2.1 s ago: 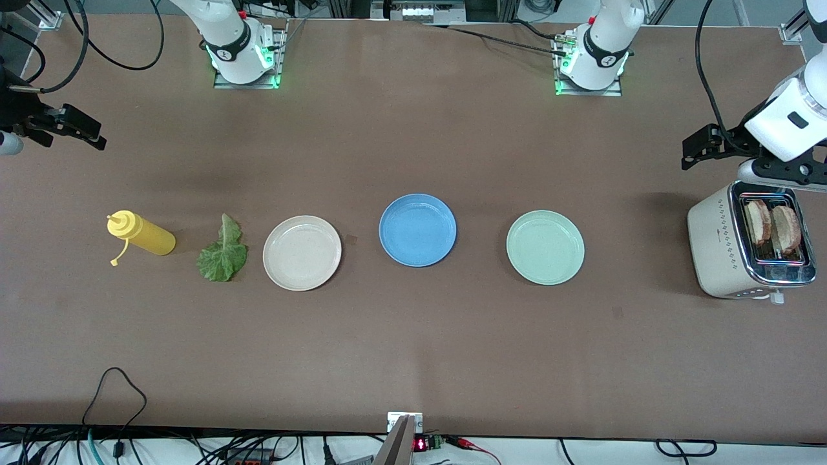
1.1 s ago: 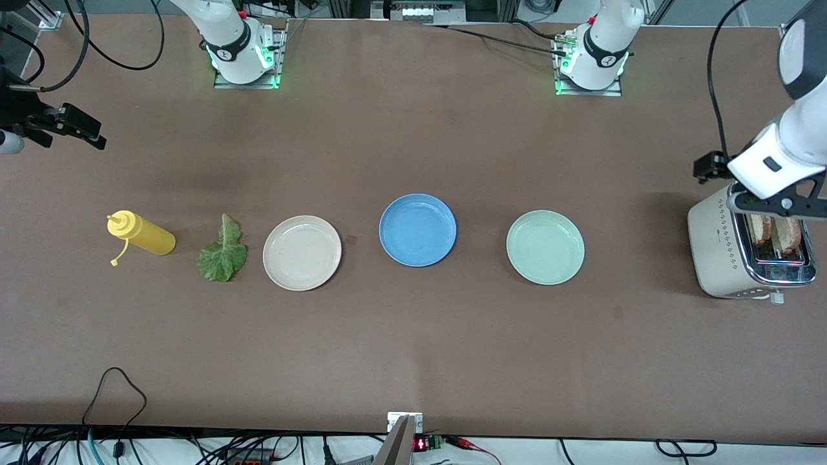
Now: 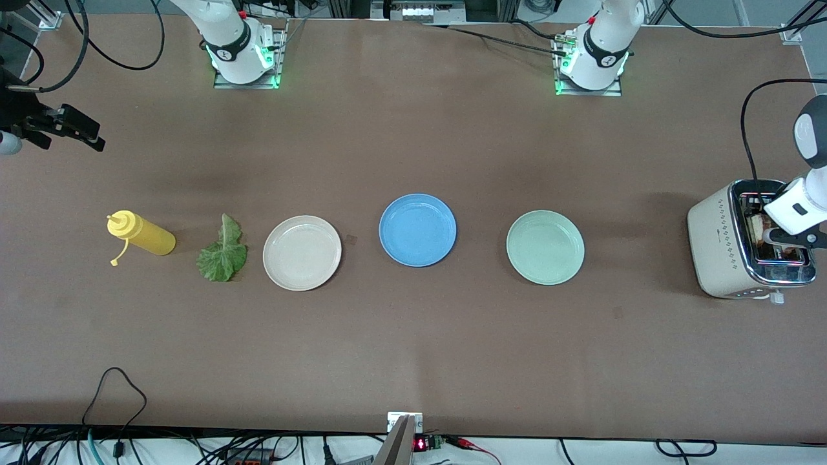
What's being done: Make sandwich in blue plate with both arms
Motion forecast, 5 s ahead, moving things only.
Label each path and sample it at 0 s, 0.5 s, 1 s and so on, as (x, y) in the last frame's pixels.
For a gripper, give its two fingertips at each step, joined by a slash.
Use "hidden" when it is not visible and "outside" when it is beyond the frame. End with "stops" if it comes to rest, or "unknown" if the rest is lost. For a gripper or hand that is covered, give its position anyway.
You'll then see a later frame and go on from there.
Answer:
bread slice: (757, 223) (757, 224) (747, 227) (611, 219) (490, 217) (431, 236) (420, 231) stops
green lettuce leaf: (222, 252) (222, 252) (222, 252) (222, 252) (222, 252) (222, 252) (222, 252) (222, 253) (221, 258) (228, 262) (283, 256)
robot's left gripper: (748, 213)/(779, 216) (753, 218)/(758, 218) (765, 210)/(770, 211) (628, 204)/(631, 206) (500, 211)/(502, 212) (445, 230)/(446, 231) (428, 220)/(429, 222) (443, 223)/(452, 239) (481, 210)/(501, 233) (548, 211)/(581, 231) (605, 211)/(653, 229)
robot's right gripper: (50, 145)/(100, 148) (50, 146)/(100, 148) (50, 146)/(100, 148) (54, 150)/(103, 152) (113, 202)/(157, 202) (167, 238)/(204, 238) (193, 243)/(227, 242) (204, 244)/(237, 243) (218, 250)/(233, 249) (214, 245)/(217, 244) (279, 235)/(282, 233)

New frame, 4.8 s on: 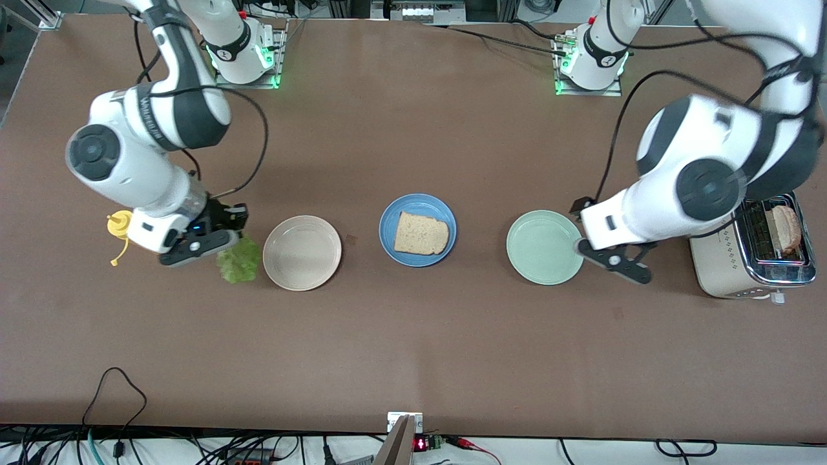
green lettuce leaf: (238, 258) (342, 254) (395, 249) (419, 243) (433, 241) (435, 236) (430, 237) (423, 238) stops
robot's left gripper: (581, 218)/(622, 238) (636, 199)/(690, 210) (671, 186)/(722, 194) (684, 180)/(736, 187) stops
robot's right gripper: (235, 237)/(239, 236) (331, 235)/(333, 232) (395, 240)/(395, 237) (409, 236)/(409, 233) (415, 236)/(415, 233) (421, 231)/(420, 229) (417, 233)/(417, 216) (406, 227)/(414, 193) (257, 235)/(286, 197) (123, 262)/(150, 223) (71, 246)/(91, 205)

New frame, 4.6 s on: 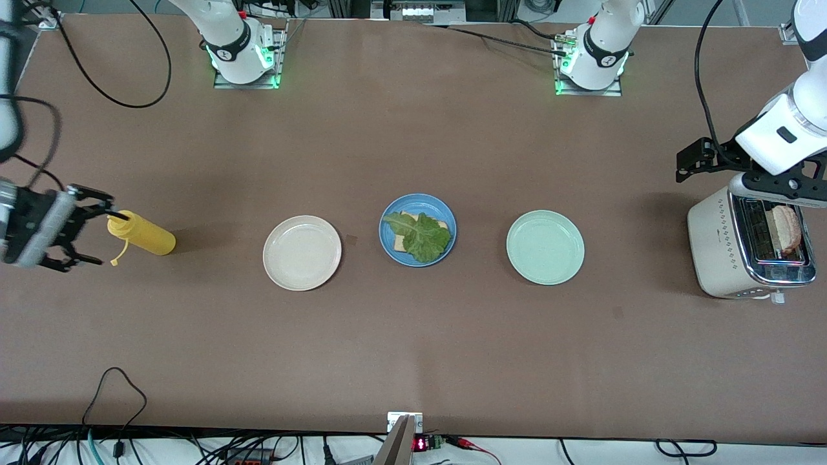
yellow squeeze bottle: (142, 232) (142, 232) (142, 232) (142, 232) (142, 232) (142, 232) (143, 233) (145, 235) (143, 245) (174, 256) (248, 262)
robot's right gripper: (99, 260)/(124, 220) (72, 242)/(90, 202) (79, 242)/(97, 204) (100, 234)/(113, 198) (116, 240)/(129, 205) (132, 244)/(144, 211) (144, 253)/(156, 219) (156, 249)/(163, 226) (157, 254)/(162, 238) (189, 270)/(191, 252) (259, 280)/(262, 262)

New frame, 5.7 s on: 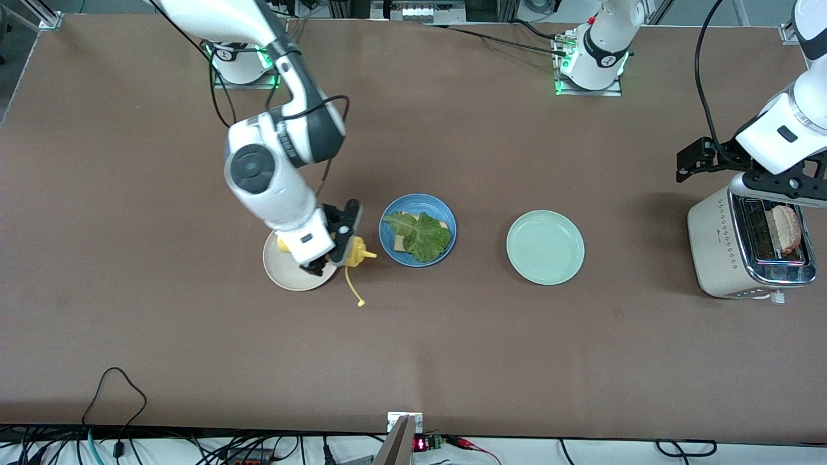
bread slice: (784, 229) (784, 229) (784, 229) (784, 229) (784, 229) (784, 229) (784, 229) (784, 229) (784, 229) (783, 227) (755, 214)
yellow squeeze bottle: (323, 247) (335, 242) (346, 237) (355, 233) (359, 230) (364, 228) (331, 218) (285, 214) (176, 237) (125, 234) (119, 228)
robot's left gripper: (679, 178)/(731, 186) (680, 179)/(731, 185) (680, 179)/(732, 184) (675, 168)/(726, 173) (686, 176)/(737, 179) (717, 187)/(771, 186) (728, 189)/(782, 187) (758, 212)/(813, 214) (779, 229)/(822, 235) (774, 227)/(786, 229) (786, 224)/(794, 226)
robot's right gripper: (327, 263)/(333, 246) (339, 260)/(344, 244) (356, 252)/(359, 237) (351, 247)/(352, 232) (361, 240)/(360, 226) (364, 243)/(363, 228) (354, 233)/(354, 217) (295, 234)/(297, 216) (199, 255)/(200, 235) (133, 253)/(137, 234) (140, 236)/(148, 219)

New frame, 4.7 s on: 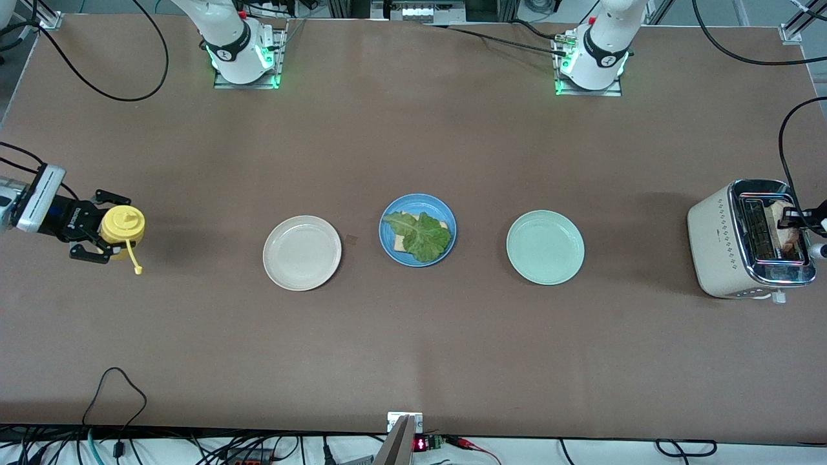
bread slice: (782, 226) (735, 205) (656, 201) (559, 206) (461, 211) (423, 213) stops
yellow squeeze bottle: (121, 227) (117, 229) (123, 230) (134, 230) (146, 230) stops
robot's left gripper: (780, 225)/(786, 226) (774, 206)/(782, 209) (647, 175)/(653, 178) (523, 191)/(527, 194) (438, 213)/(439, 215) (440, 213)/(441, 214) (437, 215)/(440, 223) (460, 217)/(471, 238) (504, 204)/(532, 224) (589, 198)/(632, 217) (670, 171)/(726, 179)
robot's right gripper: (141, 247)/(147, 230) (132, 238)/(141, 222) (134, 248)/(144, 234) (150, 242)/(159, 227) (162, 245)/(170, 231) (157, 246)/(168, 228) (137, 247)/(158, 217) (113, 227)/(132, 197) (49, 223)/(67, 186) (67, 245)/(82, 201) (101, 275)/(130, 238)

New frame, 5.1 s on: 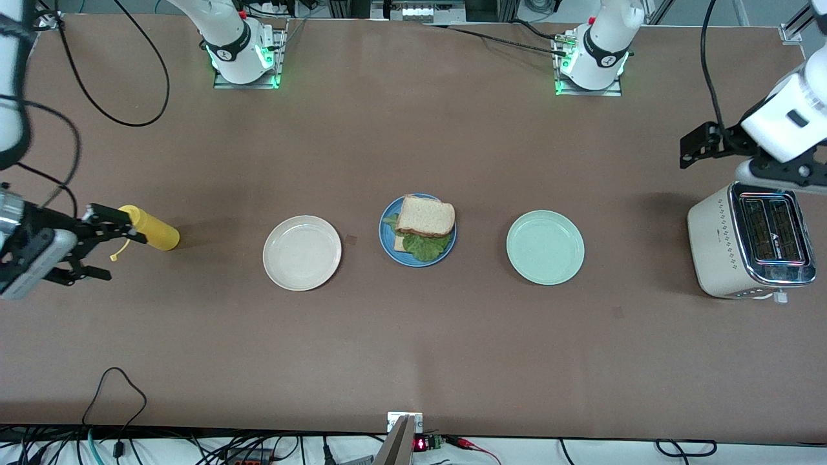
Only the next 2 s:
robot's left gripper: (681, 165)/(736, 172) (671, 150)/(724, 157) stops
robot's right gripper: (109, 275)/(142, 241) (118, 242)/(162, 229) (46, 194)/(95, 192) (28, 185)/(78, 186) (41, 169)/(88, 172)

